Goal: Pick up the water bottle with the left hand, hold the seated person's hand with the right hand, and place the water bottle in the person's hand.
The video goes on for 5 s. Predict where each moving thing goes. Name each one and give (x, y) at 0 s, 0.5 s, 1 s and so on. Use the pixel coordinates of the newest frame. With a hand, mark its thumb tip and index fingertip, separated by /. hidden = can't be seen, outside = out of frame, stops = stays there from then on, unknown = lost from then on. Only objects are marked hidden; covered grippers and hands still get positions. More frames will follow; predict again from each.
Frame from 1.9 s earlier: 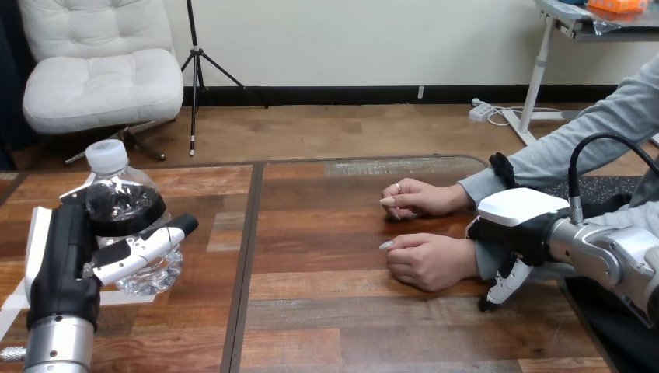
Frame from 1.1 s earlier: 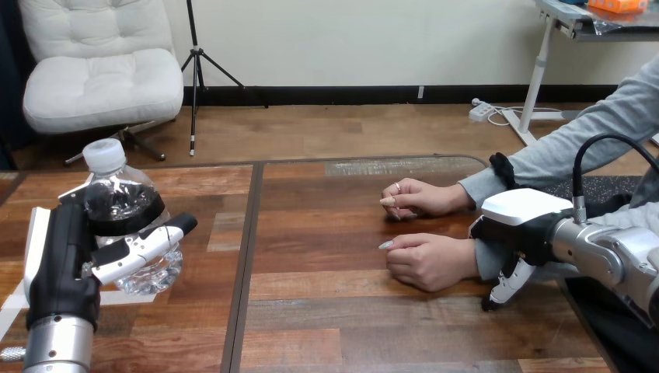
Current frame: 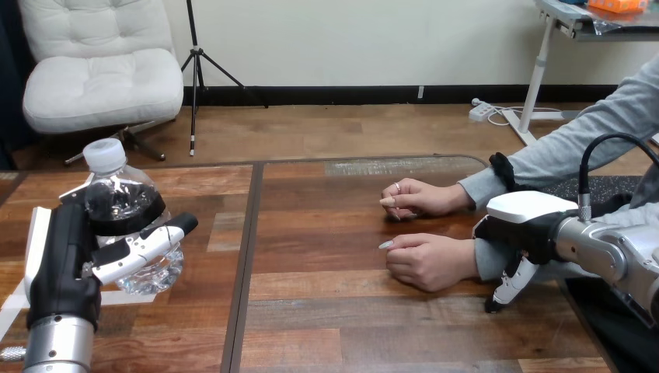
right robot hand: (490, 307)/(476, 234) (491, 307)/(477, 234) (497, 308)/(479, 234) (508, 305)/(487, 232) (514, 303)/(492, 230) (509, 293)/(494, 227) (508, 283)/(494, 227) (502, 276)/(490, 222) (498, 270)/(488, 218) (497, 264)/(487, 213) (494, 259)/(486, 208)
human hand on the left: (381, 246)/(389, 257) (381, 246)/(389, 257) (381, 246)/(389, 257) (380, 246)/(389, 257) (378, 249)/(387, 260) (376, 251)/(386, 262) (378, 247)/(386, 259) (375, 248)/(384, 259) (373, 247)/(382, 259) (372, 241)/(374, 255) (371, 232)/(367, 246)

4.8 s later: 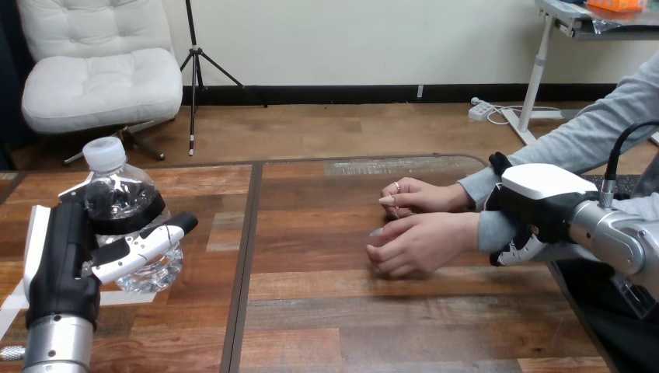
clear water bottle with black band: (130, 218) (130, 218) (130, 218) (130, 218) (130, 218) (130, 218) (130, 218) (131, 218) (133, 217) (141, 213) (155, 204)
left robot hand: (193, 219)/(110, 191) (193, 219)/(110, 191) (193, 219)/(110, 191) (193, 221)/(110, 191) (193, 221)/(110, 191) (193, 221)/(110, 191) (193, 221)/(110, 191) (194, 220)/(111, 190) (196, 219)/(114, 189) (203, 215)/(123, 186) (216, 206)/(138, 176)
right robot hand: (494, 260)/(486, 209) (493, 257)/(485, 207) (491, 254)/(485, 205) (490, 253)/(485, 205) (490, 253)/(485, 204) (489, 253)/(484, 204) (489, 252)/(484, 203) (489, 251)/(484, 202) (488, 249)/(484, 200) (486, 245)/(483, 196) (483, 242)/(481, 193)
human hand on the left: (371, 234)/(368, 249) (371, 229)/(366, 242) (372, 224)/(364, 235) (371, 223)/(366, 231) (371, 222)/(364, 230) (370, 222)/(364, 229) (370, 219)/(364, 227) (369, 217)/(359, 231) (368, 212)/(354, 235) (366, 202)/(350, 233) (365, 198)/(350, 231)

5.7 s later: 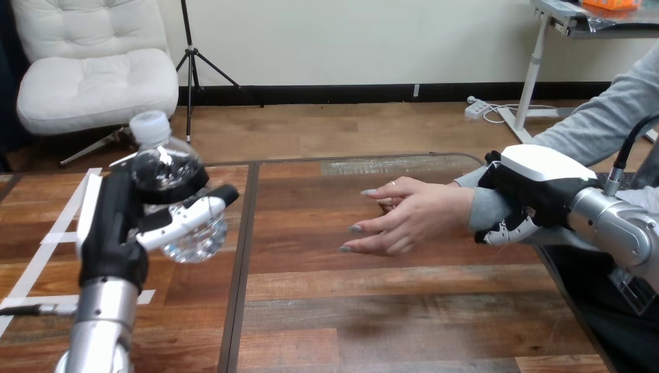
clear water bottle with black band: (175, 191) (185, 182) (195, 177) (205, 176) (215, 176) (223, 178) (236, 182) (250, 180) (270, 176) (289, 175) (307, 179)
left robot hand: (234, 192)/(160, 163) (243, 184)/(172, 155) (251, 179)/(183, 150) (259, 178)/(194, 150) (267, 178)/(204, 151) (274, 181)/(213, 154) (285, 186)/(226, 157) (298, 186)/(241, 156) (318, 183)/(262, 151) (337, 184)/(282, 149) (356, 189)/(301, 152)
right robot hand: (480, 238)/(479, 190) (477, 237)/(476, 188) (475, 236)/(473, 186) (472, 235)/(470, 185) (469, 234)/(467, 185) (466, 235)/(463, 185) (464, 237)/(461, 186) stops
human hand on the left: (362, 193)/(350, 228) (359, 193)/(348, 228) (356, 193)/(346, 229) (354, 192)/(342, 229) (351, 193)/(338, 230) (347, 195)/(335, 232) (345, 196)/(331, 234) stops

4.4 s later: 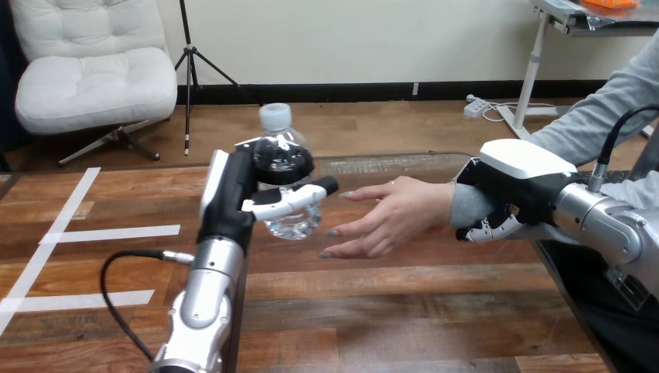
clear water bottle with black band: (285, 174) (304, 178) (321, 182) (334, 185) (341, 185) (344, 185) stops
left robot hand: (334, 183)/(278, 148) (352, 188)/(298, 151) (370, 193)/(316, 154) (382, 197)/(329, 157) (389, 200)/(336, 159) (392, 201)/(339, 160) (393, 202)/(340, 161) stops

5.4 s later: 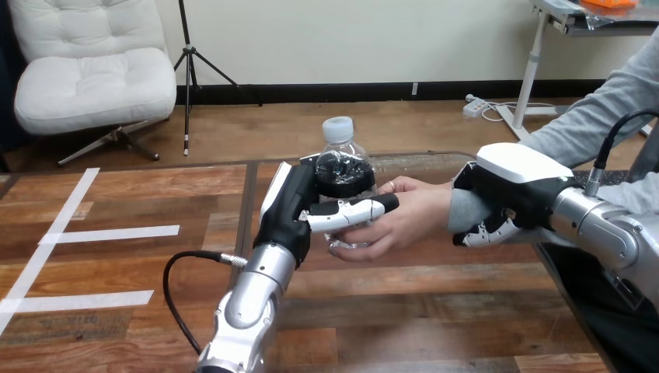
left robot hand: (394, 201)/(347, 163) (399, 191)/(375, 151) (388, 165)/(364, 131) (370, 153)/(356, 128) (352, 143)/(346, 123) (330, 139)/(333, 112) (309, 135)/(320, 100) (271, 132)/(287, 94) (210, 132)/(226, 98) (186, 141)/(202, 113) (167, 146)/(184, 123)

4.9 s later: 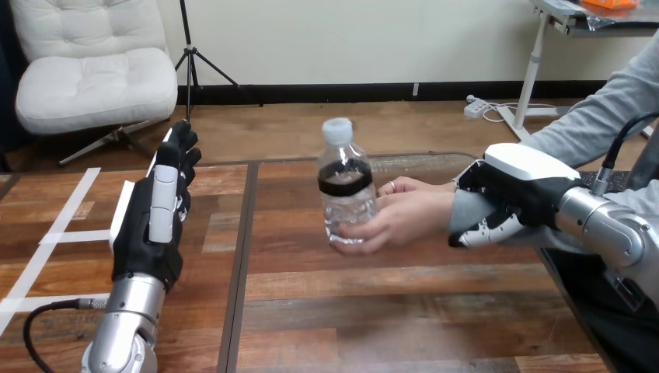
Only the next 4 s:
clear water bottle with black band: (346, 185) (342, 180) (340, 186) (340, 196) (343, 202) (348, 204) (350, 207) (355, 209) (369, 213)
left robot hand: (168, 147)/(184, 125) (166, 143)/(181, 119) (168, 147)/(185, 122) (171, 161)/(189, 137) (167, 174)/(190, 148) (158, 190)/(184, 157) (154, 191)/(182, 156) (152, 197)/(182, 162) (152, 208)/(182, 175)
right robot hand: (453, 240)/(456, 188) (441, 236)/(448, 187) (430, 232)/(436, 190) (425, 226)/(433, 186) (424, 203)/(430, 168) (435, 187)/(430, 150) (461, 168)/(431, 128) (468, 176)/(422, 138) (472, 205)/(416, 164)
human hand on the left: (352, 200)/(336, 230) (348, 195)/(331, 224) (348, 201)/(331, 231) (349, 210)/(332, 240) (352, 214)/(335, 244) (356, 216)/(338, 247) (358, 219)/(340, 249) (363, 222)/(345, 252) (375, 228)/(353, 253)

